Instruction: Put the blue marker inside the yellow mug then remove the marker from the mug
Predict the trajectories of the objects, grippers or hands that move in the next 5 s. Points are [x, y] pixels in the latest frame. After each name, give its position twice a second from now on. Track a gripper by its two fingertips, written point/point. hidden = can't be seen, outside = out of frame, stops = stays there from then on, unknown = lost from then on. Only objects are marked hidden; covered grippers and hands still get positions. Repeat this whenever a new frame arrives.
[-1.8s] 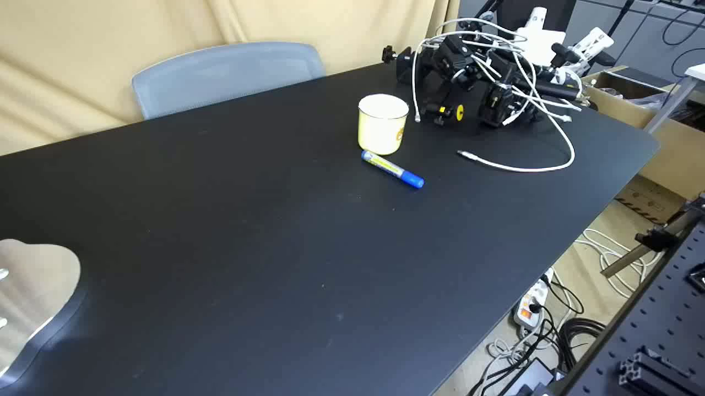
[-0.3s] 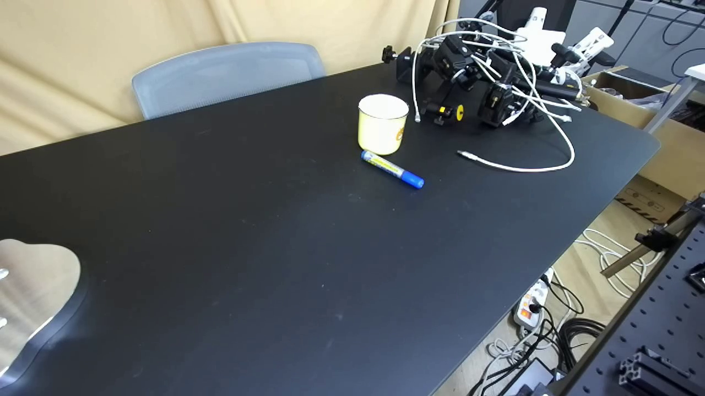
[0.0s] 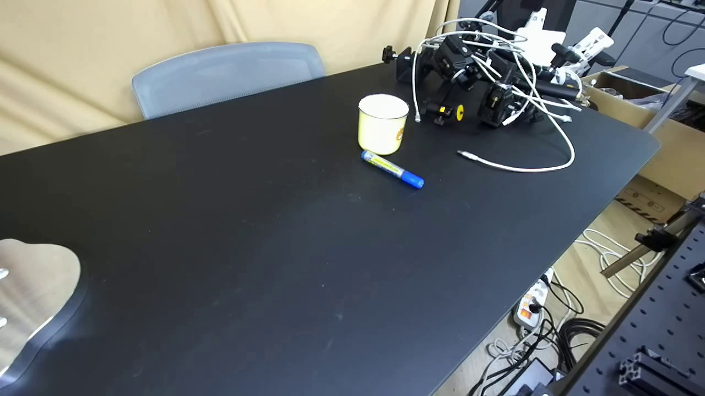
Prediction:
blue marker: [392, 169] [392, 169] [392, 169] [392, 169] [392, 169] [392, 169] [392, 169] [392, 169] [398, 166] [424, 147] [447, 107]
black robot gripper: outside [456, 86]/[501, 70] [456, 96]/[499, 77] [443, 130]/[481, 107] [413, 156]/[448, 131] [385, 172]/[420, 148] [387, 173]/[407, 157] [389, 174]/[396, 166] [395, 170]/[401, 163] [421, 154]/[425, 145] [441, 114]/[446, 104]

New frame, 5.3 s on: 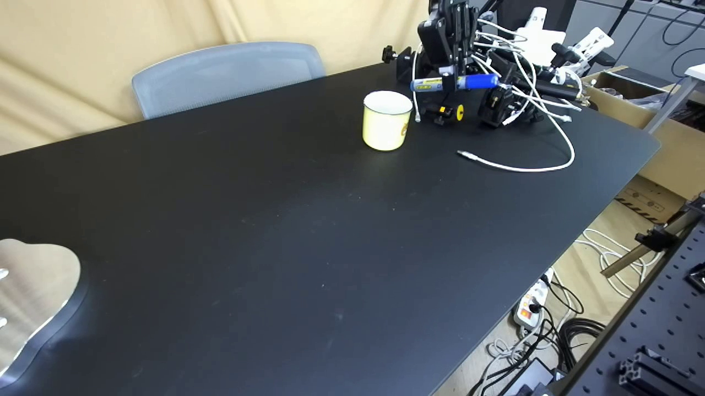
blue marker: [454, 84] [446, 89] [427, 99] [404, 105] [396, 111] stops
black robot gripper: [448, 90]/[453, 80] [442, 95]/[445, 85] [423, 104]/[429, 94] [407, 107]/[416, 98] [386, 97]/[411, 87] [368, 92]/[398, 75] [392, 95]/[423, 76] [409, 106]/[440, 90] [411, 111]/[433, 99] [411, 112]/[421, 104] [410, 105]/[414, 97]

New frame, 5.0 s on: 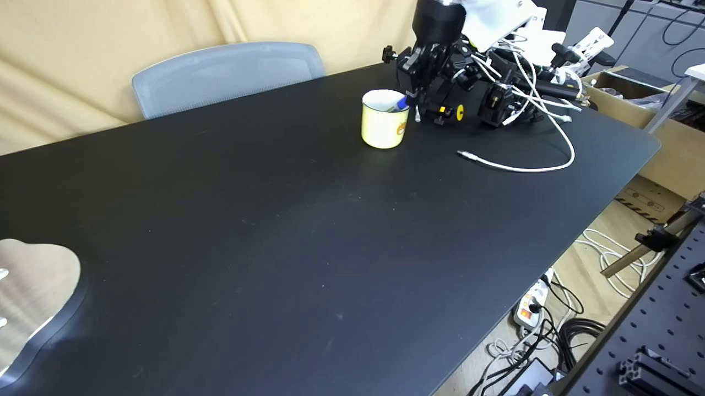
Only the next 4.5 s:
blue marker: [391, 111] [388, 105] [393, 89] [396, 91] [389, 99] [381, 107] [377, 114] [381, 118] [385, 122] [388, 124]
black robot gripper: [410, 105]/[414, 97] [407, 96]/[408, 89] [414, 78]/[410, 72] [420, 82]/[416, 73] [411, 93]/[408, 83] [400, 103]/[398, 94] [394, 121]/[393, 112] [400, 159]/[402, 150] [406, 197]/[411, 188] [410, 222]/[416, 213]

